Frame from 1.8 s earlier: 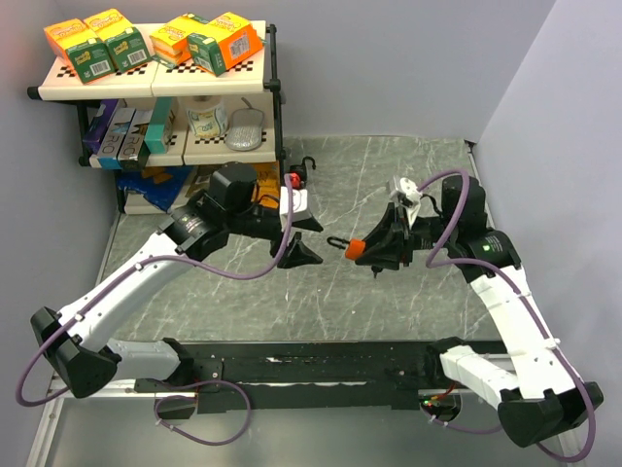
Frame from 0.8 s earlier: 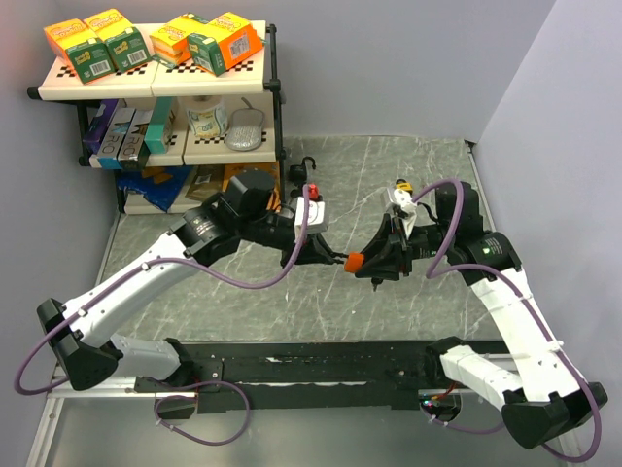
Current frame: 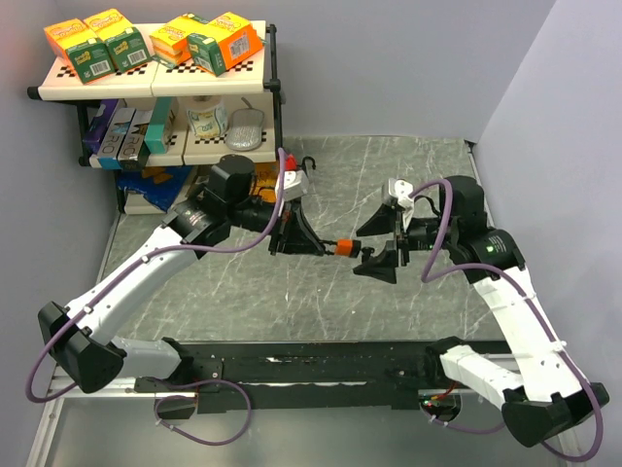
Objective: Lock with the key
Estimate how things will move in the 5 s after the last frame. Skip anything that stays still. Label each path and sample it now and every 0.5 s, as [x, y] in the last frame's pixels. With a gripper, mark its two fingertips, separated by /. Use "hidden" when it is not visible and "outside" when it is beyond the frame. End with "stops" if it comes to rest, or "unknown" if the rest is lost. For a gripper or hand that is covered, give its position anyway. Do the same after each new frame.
orange padlock: [341, 247] [343, 250] [345, 249] [346, 253] [346, 256] [335, 255] [333, 258] [332, 259] [324, 256] [318, 255] [316, 257]
small black-headed keys: [366, 253] hidden [371, 263] [376, 268] hidden [356, 267] [356, 269] [356, 271] [373, 271] [397, 259] [420, 243]
robot's left gripper: [324, 250]/[324, 251] [328, 254]/[328, 254] [330, 253]/[330, 254] [334, 258]/[334, 258] [338, 261]/[338, 261] [325, 257]/[325, 257] [321, 261]/[321, 261] [320, 261]/[320, 261] [313, 257]/[313, 257] [309, 254]/[309, 254] [308, 257]/[308, 257]
robot's right gripper: [353, 269]/[356, 233] [349, 262]/[349, 242] [346, 263]/[345, 252] [343, 268]/[342, 258] [336, 269]/[335, 259] [346, 267]/[346, 241] [358, 265]/[357, 248] [353, 263]/[353, 261] [365, 264]/[365, 264] [425, 255]/[425, 255] [448, 231]/[448, 231]

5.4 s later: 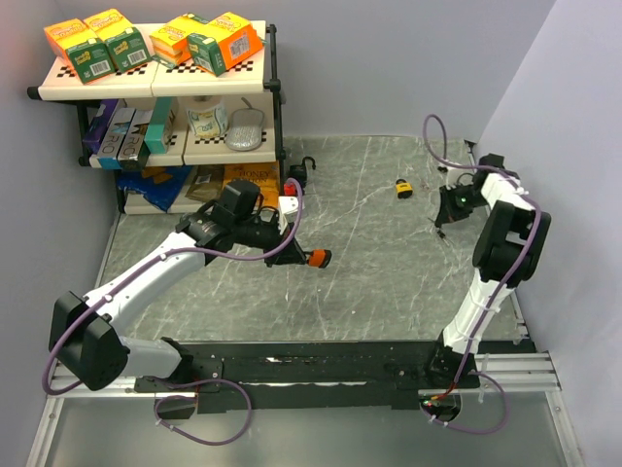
orange padlock: [315, 258] [314, 259] [320, 260] [334, 260] [339, 265] [342, 270] [344, 268] [352, 258] hidden hidden hidden
robot's left gripper: [306, 260]/[306, 260] [304, 262]/[304, 262] [308, 263]/[308, 263] [325, 261]/[325, 261] [333, 269]/[333, 269] [334, 267]/[334, 267] [335, 265]/[335, 265] [320, 254]/[334, 261] [296, 208]/[315, 228] [288, 210]/[308, 229] [285, 210]/[304, 228]
robot's right gripper: [438, 222]/[438, 222] [431, 219]/[431, 219] [422, 211]/[440, 203] [364, 256]/[377, 222] [340, 282]/[345, 248] [341, 276]/[344, 249] [341, 273]/[344, 249] [353, 264]/[360, 246] [397, 235]/[412, 230] [395, 229]/[410, 226] [397, 230]/[412, 228]

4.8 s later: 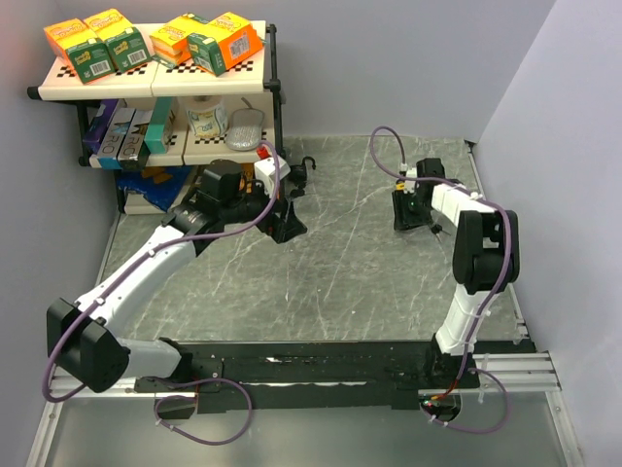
black padlock: [300, 171] [300, 171] hidden hidden [300, 171] [300, 171] [300, 172] [300, 183] [304, 212] [303, 231] [304, 232]
large black-headed keys: [296, 193] [296, 193] hidden hidden hidden hidden hidden hidden hidden [329, 241] [329, 241]
robot's left gripper: [286, 209]/[306, 228] [284, 213]/[304, 231] [297, 209]/[318, 225] [316, 186]/[339, 196] [302, 185]/[315, 195] [290, 188]/[300, 195] [294, 186]/[302, 192] [299, 193]/[299, 193] [324, 238]/[329, 242] [309, 206]/[324, 230] [302, 220]/[303, 247]
robot's right gripper: [396, 228]/[411, 227] [395, 230]/[416, 229] [391, 223]/[419, 222] [398, 198]/[428, 193] [395, 209]/[425, 204] [395, 211]/[425, 206] [395, 212]/[424, 206] [395, 212]/[424, 206] [396, 214]/[426, 210] [392, 216]/[421, 210] [385, 216]/[410, 207]

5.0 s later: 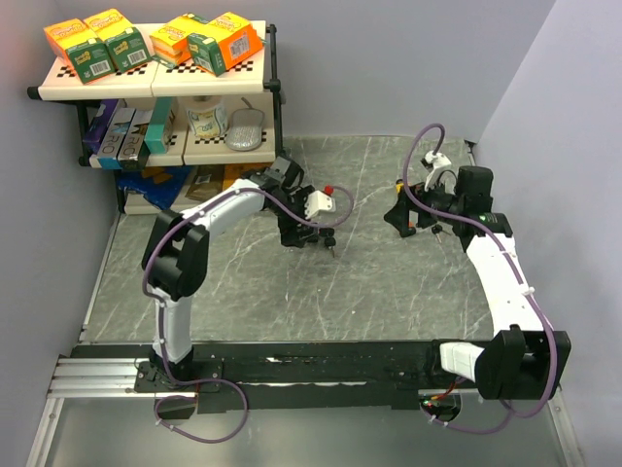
black padlock: [304, 232] [304, 232] [304, 232] [310, 250] hidden [354, 236] [355, 236] [357, 238] [347, 240] [344, 247] [343, 250]
large black-headed keys: [329, 241] [329, 241] [330, 243] [335, 263] hidden hidden hidden hidden [373, 258] [372, 266] [371, 269]
robot's left gripper: [301, 219]/[302, 246] [308, 222]/[307, 247] [309, 230]/[308, 244] [324, 242]/[322, 259] [352, 234]/[347, 255] [353, 238]/[347, 258] [353, 235]/[348, 256] [341, 223]/[337, 261] [300, 212]/[309, 252] [312, 218]/[315, 254] [326, 223]/[326, 247]
robot's right gripper: [386, 217]/[410, 207] [390, 219]/[413, 210] [388, 227]/[410, 217] [382, 235]/[398, 230] [368, 230]/[379, 227] [350, 248]/[357, 245] [346, 249]/[349, 248] [347, 251]/[349, 251] [350, 249]/[351, 246] [349, 257]/[349, 255] [348, 260]/[347, 258]

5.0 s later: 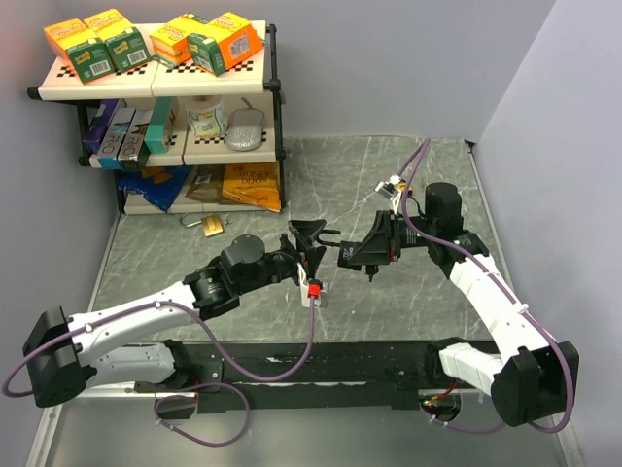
black padlock: [343, 250] [343, 251] [343, 253] [337, 247] [339, 257] [340, 260] [338, 261] [335, 261] [329, 259] [327, 255] [330, 253]
large black-headed keys: [371, 269] [371, 269] [371, 269] [361, 258] [367, 264] [368, 266] [364, 272] [366, 274] hidden [361, 265] hidden
robot's left gripper: [326, 223]/[326, 247] [330, 230]/[329, 246] [333, 237]/[333, 238] [325, 242]/[325, 244] [327, 260]/[327, 262] [328, 266]/[327, 267] [326, 267]/[326, 269] [324, 268]/[323, 271] [306, 260]/[304, 282] [313, 255]/[312, 271] [314, 263]/[314, 268]
robot's right gripper: [348, 260]/[347, 258] [347, 261]/[346, 259] [347, 262]/[346, 259] [358, 260]/[360, 244] [365, 271]/[368, 244] [351, 282]/[350, 256] [343, 278]/[343, 266] [342, 279]/[341, 267] [336, 271]/[336, 260] stops

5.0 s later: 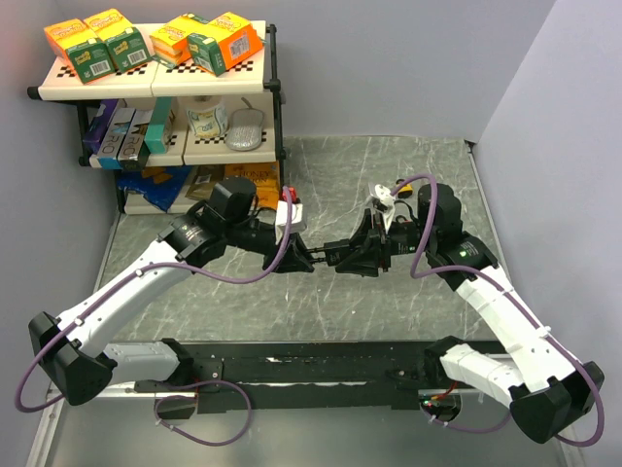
black padlock: [329, 253] [331, 255] [333, 258] [336, 260] [338, 260] [338, 261] [337, 264] stops
robot's left gripper: [314, 262]/[314, 268] [318, 266]/[318, 267] [318, 268]/[318, 269] [322, 271]/[322, 272] [325, 272]/[325, 273] [327, 274]/[327, 275] [329, 279]/[329, 280] [327, 284]/[327, 285] [326, 287]/[326, 288] [328, 278]/[328, 279] [327, 277]/[326, 278]
robot's right gripper: [335, 268]/[334, 256] [336, 270]/[335, 258] [338, 272]/[337, 259] [341, 284]/[338, 262] [339, 280]/[337, 267] [337, 282]/[335, 270] [334, 285]/[332, 274] [330, 289]/[328, 279] [328, 293]/[325, 283] [355, 275]/[355, 247] [365, 278]/[365, 259]

